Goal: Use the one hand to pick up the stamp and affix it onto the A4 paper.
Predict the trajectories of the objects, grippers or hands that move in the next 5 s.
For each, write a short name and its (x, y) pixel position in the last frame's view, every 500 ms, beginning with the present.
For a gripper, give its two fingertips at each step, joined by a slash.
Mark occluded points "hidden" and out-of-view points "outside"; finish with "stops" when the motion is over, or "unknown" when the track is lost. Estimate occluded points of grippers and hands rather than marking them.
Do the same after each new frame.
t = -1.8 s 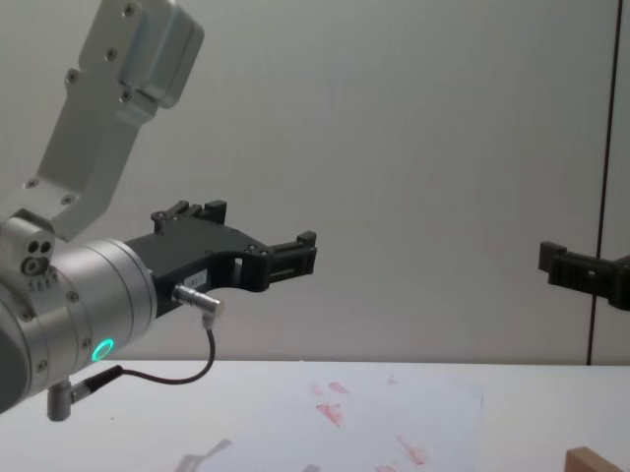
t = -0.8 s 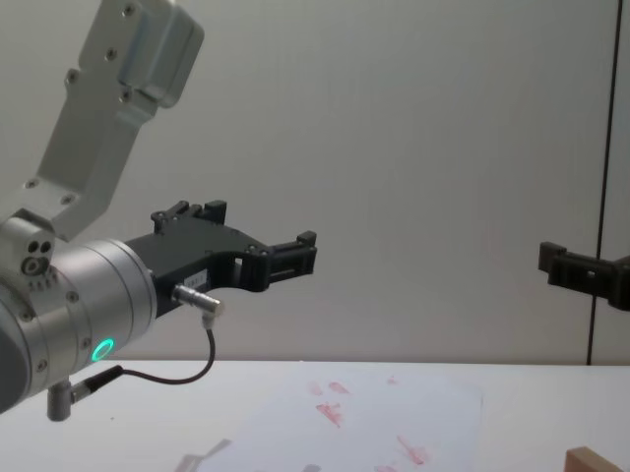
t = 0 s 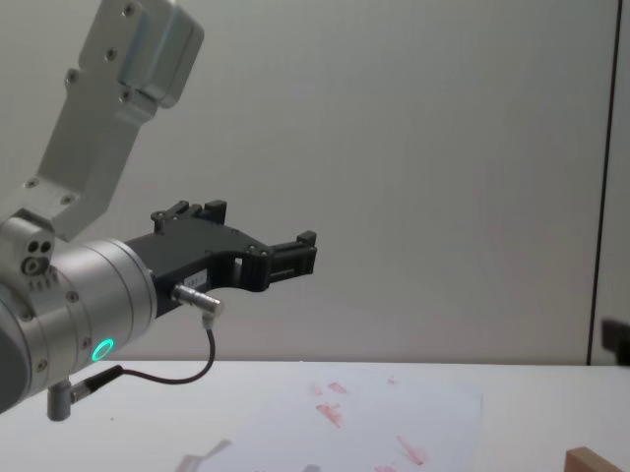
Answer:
right gripper: (609, 333)/(628, 311) outside outside outside outside outside outside (545, 470)/(625, 458) (530, 470)/(612, 437) (536, 470)/(619, 439) (544, 470)/(625, 442)

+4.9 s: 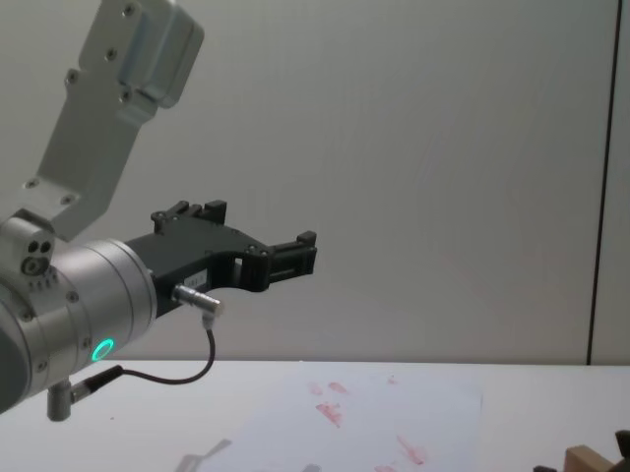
wooden block stamp: (592, 465) (592, 465) (592, 465) (588, 464) (578, 449) (540, 386) (460, 363) (408, 387) (398, 410) (401, 408) (404, 380)
right gripper: (541, 470)/(624, 441) (553, 470)/(625, 450) (566, 470)/(616, 458) (577, 470)/(608, 463) (571, 456)/(599, 448) (530, 386)/(559, 377) (451, 365)/(478, 354) (400, 391)/(424, 379) (390, 416)/(413, 404) (392, 414)/(416, 403) (395, 383)/(420, 374)

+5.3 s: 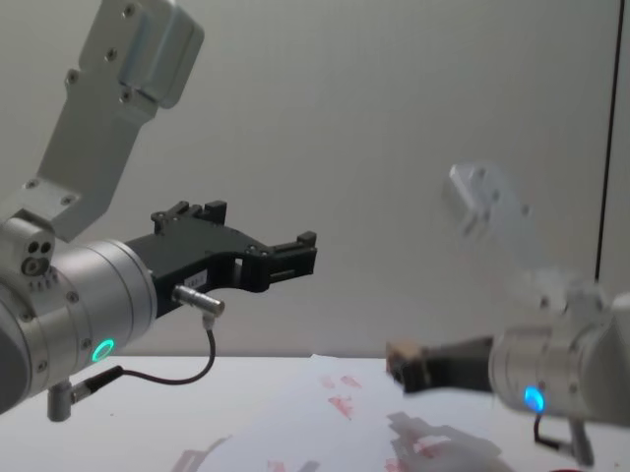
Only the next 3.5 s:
wooden block stamp: (406, 363) (443, 302) (537, 349) (591, 406) (603, 451) (587, 458) (576, 458) (575, 461)
right gripper: (397, 365)/(422, 357) (434, 301)/(460, 297) (528, 346)/(557, 342) (580, 405)/(610, 397) (596, 459)/(624, 449) (577, 467)/(607, 456) (565, 467)/(595, 455) (547, 470)/(597, 452)

